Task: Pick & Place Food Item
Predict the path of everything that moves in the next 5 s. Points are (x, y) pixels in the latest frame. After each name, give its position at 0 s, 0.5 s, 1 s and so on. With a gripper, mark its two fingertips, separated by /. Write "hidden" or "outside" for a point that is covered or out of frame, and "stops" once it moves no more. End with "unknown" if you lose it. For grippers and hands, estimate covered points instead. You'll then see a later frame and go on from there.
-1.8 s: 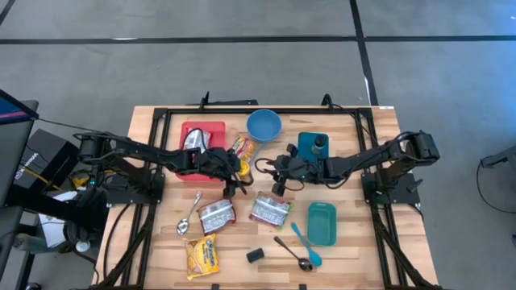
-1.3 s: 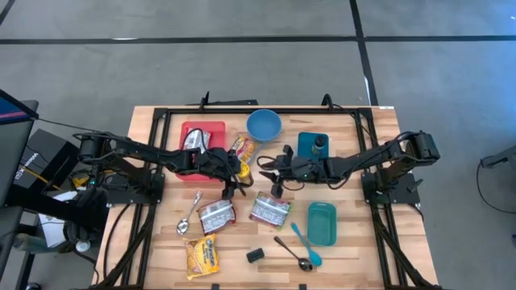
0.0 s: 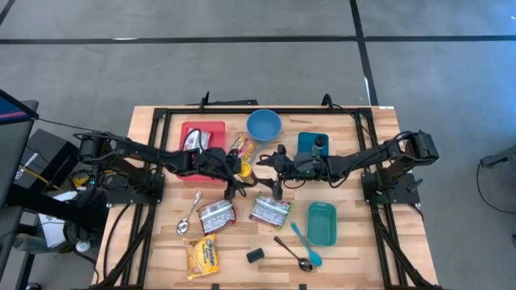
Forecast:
yellow-capped bottle: (248, 175) (250, 177) (254, 178) (259, 178) (261, 179) (261, 179) (261, 179) (262, 179) (264, 180) (274, 174) (285, 168)
robot's left gripper: (253, 174)/(253, 186) (256, 176)/(255, 187) (263, 177)/(262, 188) (267, 178)/(266, 189) (267, 178)/(267, 189) (267, 178)/(267, 189) (267, 178)/(267, 189) (267, 177)/(267, 190) (262, 177)/(262, 192) (255, 175)/(254, 191) (255, 175)/(254, 190)
robot's right gripper: (254, 179)/(256, 164) (253, 181)/(255, 166) (255, 182)/(256, 168) (255, 184)/(256, 169) (256, 184)/(257, 170) (256, 183)/(257, 171) (256, 183)/(257, 172) (256, 183)/(257, 172) (257, 181)/(259, 171) (261, 180)/(263, 170) (277, 168)/(281, 158)

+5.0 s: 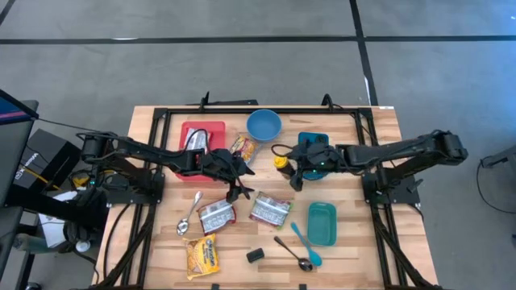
yellow-capped bottle: (285, 168) (297, 152) (310, 150) (316, 151) (314, 152) (311, 153) (309, 153) (308, 154) (308, 155) stops
robot's right gripper: (277, 168)/(281, 158) (290, 151)/(296, 141) (305, 146)/(314, 141) (311, 146)/(321, 143) (306, 148)/(316, 145) (303, 148)/(313, 145) (302, 148)/(313, 145) (302, 148)/(313, 145) (302, 148)/(313, 144) (298, 150)/(308, 146) (296, 151)/(307, 147)

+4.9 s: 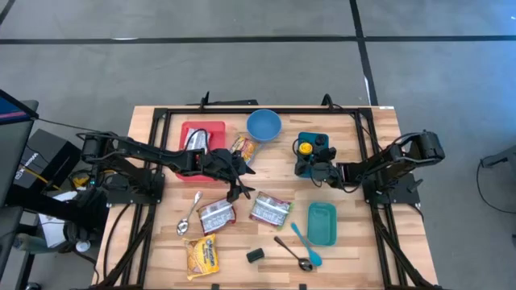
robot's left gripper: (255, 174)/(255, 189) (255, 174)/(255, 189) (255, 174)/(255, 189) (255, 174)/(255, 189) (255, 174)/(255, 189) (257, 178)/(256, 194) (254, 188)/(250, 205) (252, 213)/(244, 231) (250, 207)/(246, 229) (253, 207)/(250, 228) (255, 222)/(252, 242)
robot's right gripper: (296, 151)/(307, 147) (295, 153)/(305, 148) (294, 153)/(304, 147) (293, 151)/(306, 144) (300, 148)/(313, 140) (303, 158)/(313, 147) (303, 162)/(312, 150) (303, 162)/(312, 150) (303, 161)/(313, 148) (303, 158)/(313, 146) (303, 162)/(312, 150)

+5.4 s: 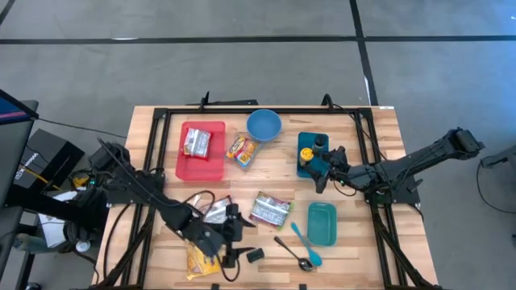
robot's left gripper: (256, 228)/(255, 248) (254, 238)/(254, 257) (251, 239)/(251, 258) (250, 243)/(250, 262) (250, 246)/(249, 265) (252, 247)/(251, 265) (253, 239)/(252, 257) (253, 232)/(251, 250) (251, 231)/(248, 248) (255, 235)/(251, 253) (257, 237)/(253, 252)

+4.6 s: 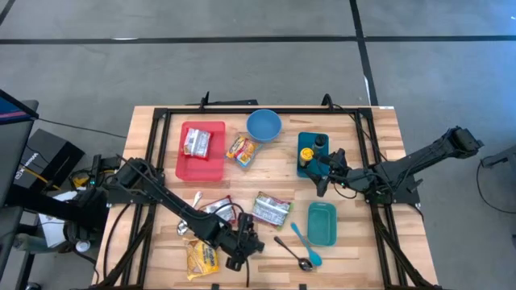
robot's left gripper: (256, 236)/(252, 254) (257, 238)/(253, 252) (256, 241)/(254, 249) (256, 241)/(254, 248) (256, 241)/(254, 248) (256, 242)/(254, 250) (256, 242)/(254, 249) (256, 242)/(254, 249) (256, 243)/(254, 250) (258, 242)/(256, 250) (261, 238)/(260, 245)

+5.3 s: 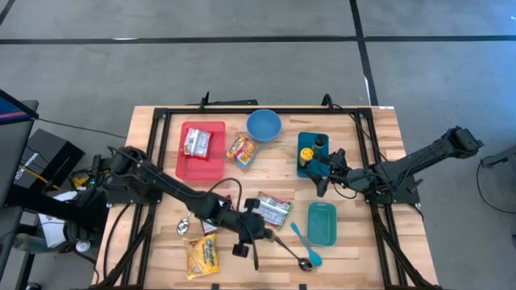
small black block: (268, 234) (273, 212) (277, 194) (278, 188) (276, 194) stops
robot's left gripper: (265, 230)/(263, 238) (270, 209)/(269, 217) (274, 185)/(274, 192) (275, 184)/(275, 191) (274, 189)/(274, 196) (274, 193)/(273, 200) (274, 191)/(274, 198) stops
robot's right gripper: (304, 170)/(312, 157) (303, 171)/(312, 157) (302, 179)/(308, 164) (295, 186)/(300, 169) (283, 195)/(286, 177) (276, 201)/(277, 183) (276, 200)/(278, 186) stops

